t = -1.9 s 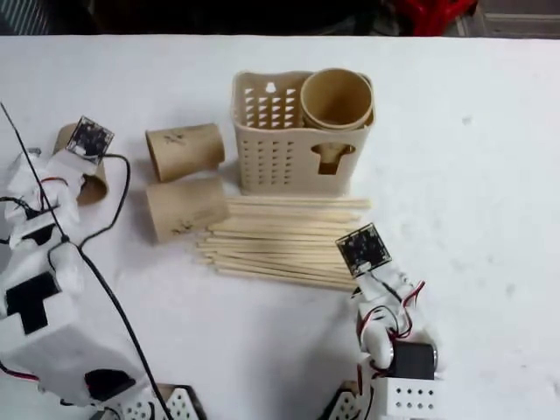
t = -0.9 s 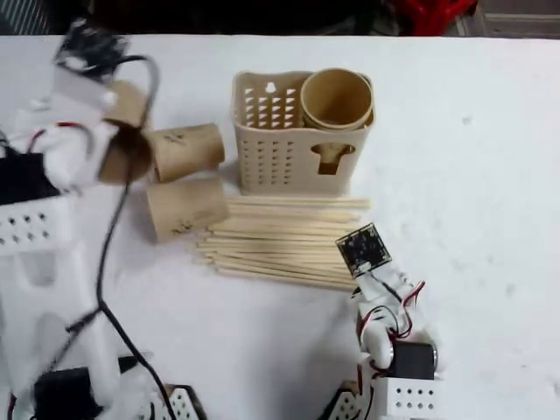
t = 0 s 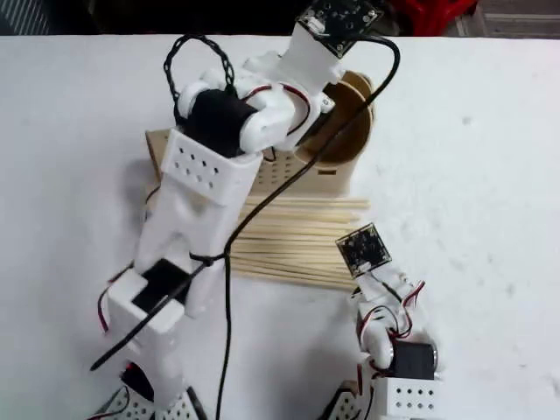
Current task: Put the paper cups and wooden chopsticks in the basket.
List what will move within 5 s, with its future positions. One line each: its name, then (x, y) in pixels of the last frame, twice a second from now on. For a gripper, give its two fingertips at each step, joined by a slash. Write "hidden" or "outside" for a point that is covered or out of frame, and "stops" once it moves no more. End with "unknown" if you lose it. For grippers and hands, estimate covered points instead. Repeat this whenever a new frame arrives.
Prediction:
brown paper cup: (334, 123) (341, 102) (344, 91) (348, 94) (351, 97) (342, 104) (335, 110) (334, 112) stops
left gripper: (304, 123)/(311, 127) (312, 102)/(318, 106) (314, 92)/(321, 96) (320, 95)/(326, 99) (321, 97)/(337, 103) (297, 94)/(324, 101) (260, 92)/(289, 99) (223, 94)/(253, 100) (187, 96)/(217, 101) (154, 143)/(182, 149) (123, 201)/(147, 208)

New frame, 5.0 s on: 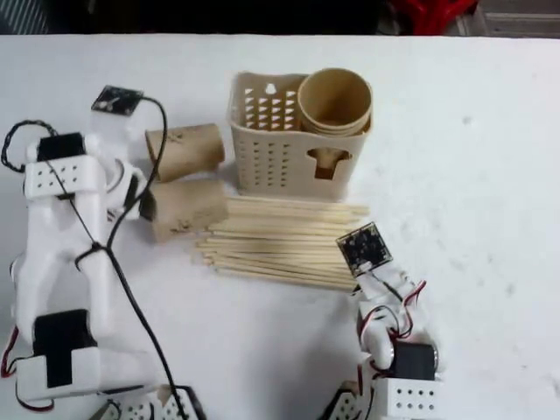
brown paper cup: (186, 209) (204, 204) (219, 190) (223, 179) (221, 178) (219, 177) (218, 177) (220, 176) (226, 178) (236, 166) (247, 155)
beige plastic basket: (299, 136) (300, 135) (303, 129) (305, 123) stops
left gripper: (123, 201)/(147, 208) (158, 203)/(178, 211) (196, 201)/(213, 210) (204, 204)/(222, 215) (191, 202)/(210, 216) (179, 181)/(197, 204) (172, 159)/(187, 192) (185, 165)/(198, 186) (202, 166)/(209, 179) (207, 164)/(214, 174) (213, 163)/(220, 168)

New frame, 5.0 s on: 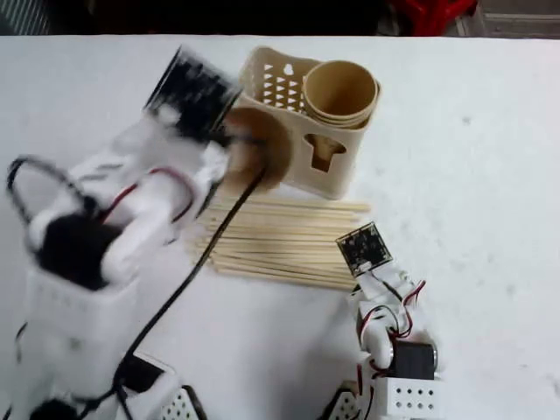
brown paper cup: (336, 108) (336, 108) (336, 108) (336, 108) (336, 111) (338, 123) (340, 135) (341, 145) (342, 132) (339, 116) (336, 112)
brown paper cup: (247, 155) (339, 51) (355, 73) (350, 83) (338, 104) (340, 118) (342, 131) (343, 142) (344, 127) (340, 111) (337, 107)
beige plastic basket: (305, 123) (305, 123) (305, 123) (305, 123) (306, 125) (308, 130) (310, 136) (312, 140) (310, 139) (306, 136) (304, 135)
nested brown paper cups: (334, 115) (334, 115) (334, 115) (334, 115) (335, 117) (336, 128) (338, 140) (339, 149) (341, 137) (338, 123) (335, 119)
left gripper: (213, 163)/(220, 168) (302, 65)/(309, 67) (324, 77)/(331, 80) (309, 80)/(348, 83) (275, 90)/(303, 97) (265, 105)/(288, 111) (255, 120)/(273, 125) (246, 132)/(260, 137) (245, 133)/(264, 135) (230, 113)/(267, 111) (175, 106)/(221, 99)

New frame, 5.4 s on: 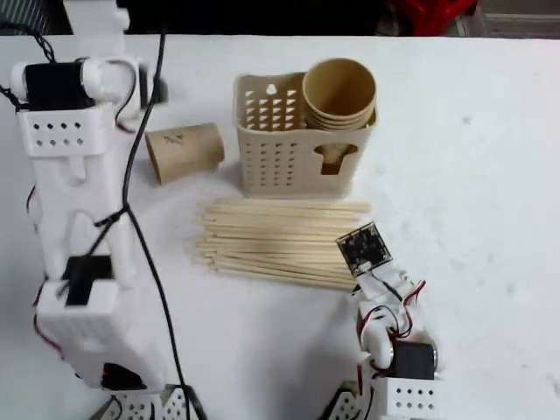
brown paper cup: (184, 151) (184, 151) (184, 150) (189, 146) (200, 136) (153, 81) (241, 22) (333, 49) (327, 72) (335, 94) (337, 101)
left gripper: (115, 114)/(159, 103) (120, 148)/(162, 138) (135, 155)/(173, 140) (157, 145)/(191, 131) (182, 129)/(201, 123) (166, 95)/(175, 94) (251, 61)/(258, 64) (338, 87)/(345, 91) (328, 95)/(338, 101) (310, 88)/(359, 98) (309, 101)/(346, 110)

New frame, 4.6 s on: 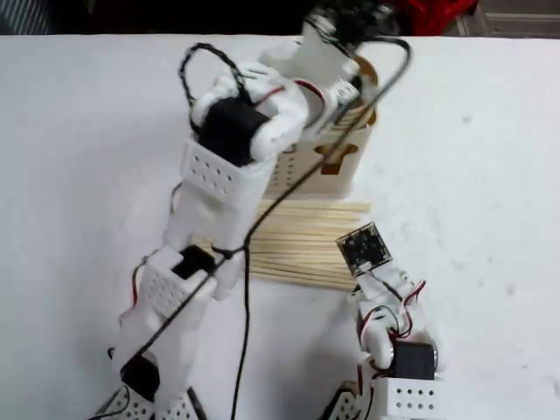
left gripper: (306, 86)/(365, 96) (310, 105)/(341, 114) (313, 108)/(348, 110) (236, 128)/(267, 130) (159, 147)/(186, 150) (121, 217)/(140, 221) (120, 242)/(136, 246) (112, 231)/(132, 236) stops
right gripper: (357, 294)/(364, 289) (357, 294)/(364, 289) (357, 294)/(364, 289) (357, 294)/(364, 288) (356, 294)/(363, 288) (362, 282)/(370, 276) (309, 281)/(318, 268) (278, 285)/(281, 265) (274, 278)/(276, 264) (274, 274)/(277, 263) (280, 274)/(283, 265)

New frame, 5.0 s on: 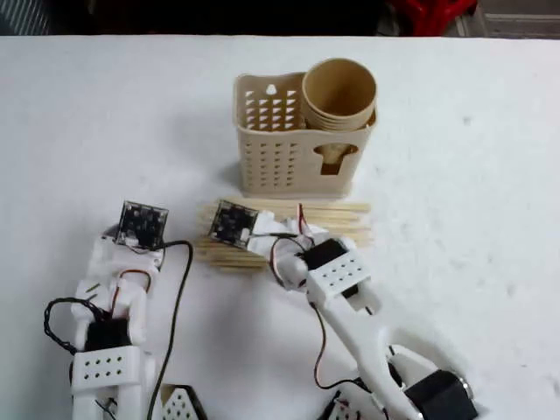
wooden chopstick: (288, 271) (288, 271) (288, 268) (286, 224) (280, 118) (261, 54) (250, 63) hidden (259, 120) stops
right gripper: (280, 274)/(283, 265) (282, 274)/(283, 267) (281, 271)/(283, 265) (284, 225)/(287, 219) (271, 109)/(278, 105) (246, 32)/(253, 29) (232, 37)/(246, 31) (266, 133)/(282, 124) (259, 264)/(264, 247) (267, 273)/(272, 256) (273, 278)/(278, 263)

